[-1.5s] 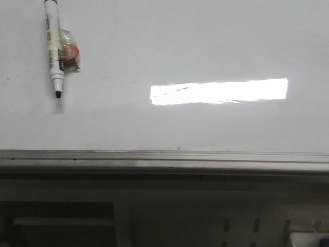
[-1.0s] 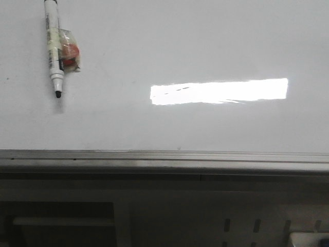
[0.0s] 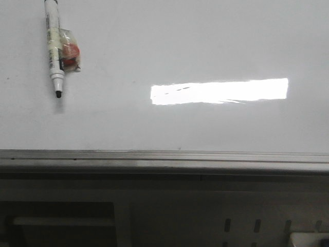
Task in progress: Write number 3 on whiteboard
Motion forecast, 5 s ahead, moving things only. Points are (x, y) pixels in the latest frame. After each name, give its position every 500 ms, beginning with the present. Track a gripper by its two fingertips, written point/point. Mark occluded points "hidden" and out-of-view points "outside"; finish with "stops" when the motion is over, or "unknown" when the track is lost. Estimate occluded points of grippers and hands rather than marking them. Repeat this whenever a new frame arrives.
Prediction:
white marker with taped red magnet: (56, 47) (56, 47) (56, 47) (56, 47) (56, 47) (58, 48) (105, 12) (155, 1) (166, 0) stops
left gripper: outside outside outside (27, 18)/(0, 39) (66, 68)/(33, 85) (70, 74)/(51, 85) (106, 44)/(87, 43) (142, 43)/(122, 37) (150, 42)/(130, 35) (150, 41)/(129, 34) (150, 39)/(129, 33)

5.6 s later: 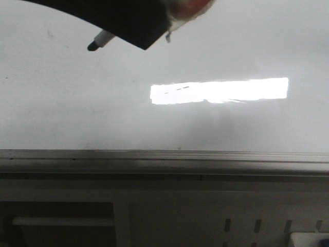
white marker with taped red magnet: (162, 0) (183, 0) (190, 12) (207, 20) (228, 26) (222, 43) (235, 63) (218, 96) hidden hidden hidden
right gripper: outside outside (180, 14)/(189, 14) (198, 18)/(207, 19) (219, 24)/(228, 25) (212, 41)/(221, 41) (227, 59)/(236, 59) (211, 93)/(220, 91) outside outside outside

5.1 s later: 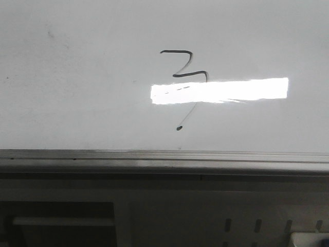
white marker with taped red magnet: hidden hidden hidden hidden (91, 22) (94, 38) (97, 45) (97, 45) (95, 48) (93, 52) (93, 52)
left gripper: outside outside outside outside (106, 53)/(89, 60) (106, 67)/(91, 74) (108, 73)/(94, 79) (111, 72)/(94, 79) (127, 62)/(87, 74) (47, 22)/(16, 37) outside

